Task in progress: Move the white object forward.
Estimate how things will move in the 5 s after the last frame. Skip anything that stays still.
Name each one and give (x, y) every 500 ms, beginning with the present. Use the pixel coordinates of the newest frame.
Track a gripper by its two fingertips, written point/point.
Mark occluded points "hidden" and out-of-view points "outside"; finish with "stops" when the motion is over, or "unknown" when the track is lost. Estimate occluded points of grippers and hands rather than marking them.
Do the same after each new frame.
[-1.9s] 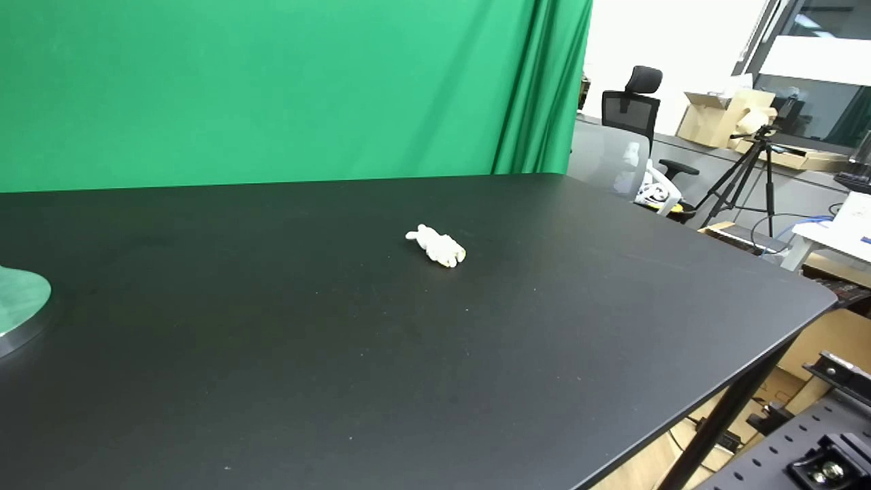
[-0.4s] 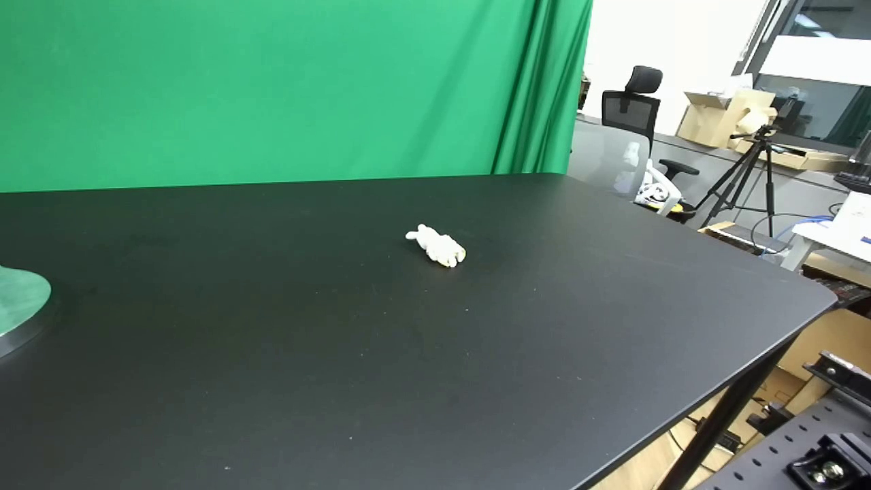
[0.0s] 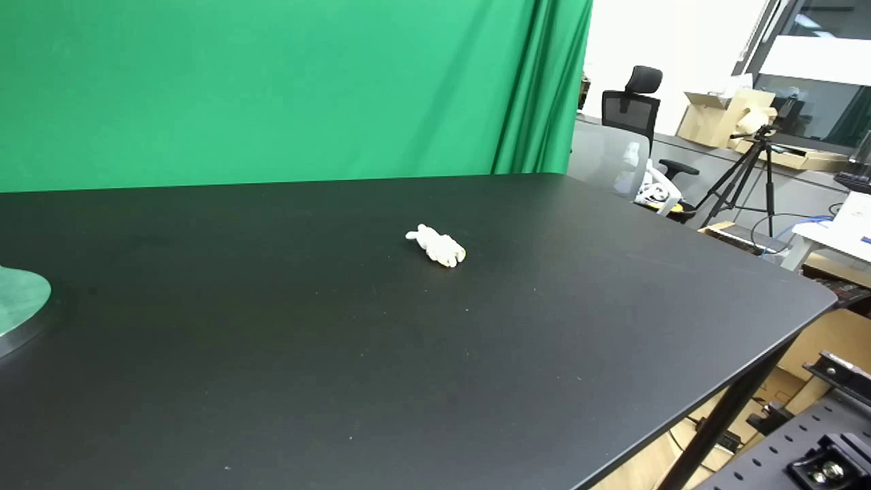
gripper: outside (663, 14)/(626, 10) (577, 79)/(521, 91) (543, 139)/(486, 151) (523, 148)/(472, 157) (498, 190)/(458, 199) (497, 211)/(463, 227) (481, 223)/(445, 242) (483, 235)/(436, 253) (475, 254)/(450, 263) (464, 257)/(459, 259)

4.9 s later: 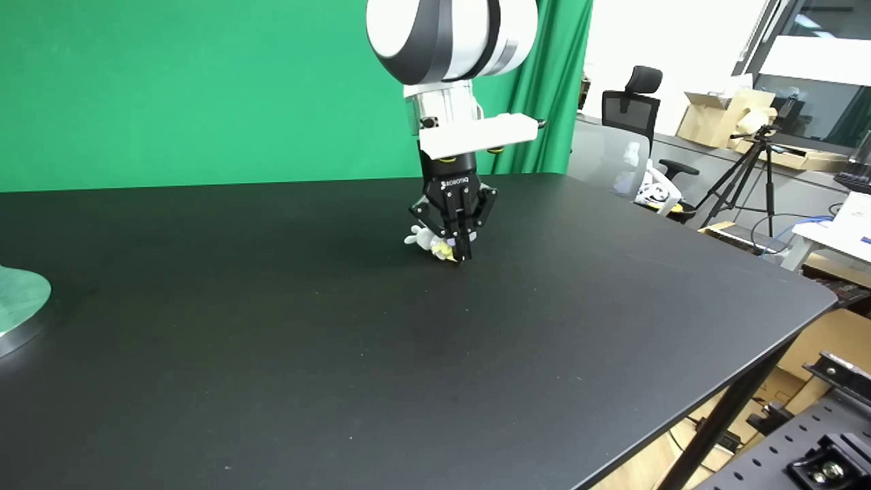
white toy bear: (437, 245) (435, 244) (434, 244) (434, 244) (434, 244) (433, 243) (437, 241) (449, 237) (468, 266) (483, 294) (486, 306)
gripper: (465, 258)/(459, 260) (463, 250)/(454, 253) (476, 225)/(445, 236) (474, 208)/(450, 231) (454, 213)/(441, 240) (453, 234)/(446, 250) (456, 240)/(452, 246) (464, 232)/(463, 233) (476, 264)/(475, 264) (491, 298)/(489, 298) (506, 293)/(467, 299)

